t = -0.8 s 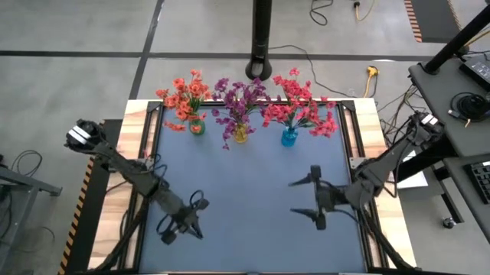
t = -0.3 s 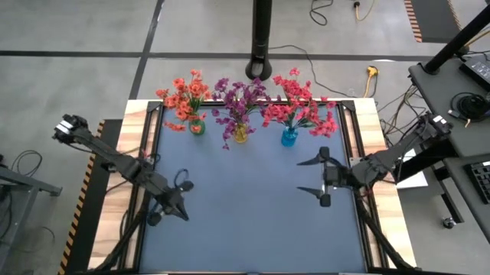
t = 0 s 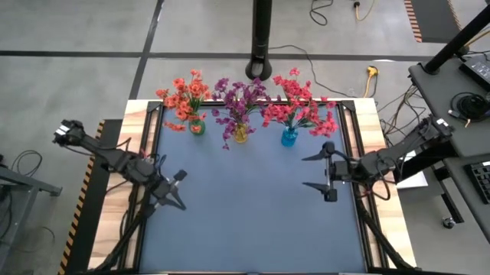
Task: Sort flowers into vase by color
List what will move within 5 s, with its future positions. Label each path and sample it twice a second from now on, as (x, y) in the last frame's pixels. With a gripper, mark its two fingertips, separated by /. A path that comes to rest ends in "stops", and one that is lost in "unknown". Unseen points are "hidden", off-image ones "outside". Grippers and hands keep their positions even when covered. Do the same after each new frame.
robot's left gripper: (185, 211)/(185, 211) (188, 197)/(188, 197) (192, 195)/(192, 195) (197, 186)/(197, 186) (198, 187)/(198, 187) stops
robot's right gripper: (302, 182)/(301, 161) (300, 173)/(300, 153) (303, 174)/(302, 155) (304, 163)/(307, 144) (304, 155)/(309, 138) (305, 155)/(310, 138) (309, 158)/(313, 142) (308, 161)/(310, 146) (309, 172)/(307, 156) stops

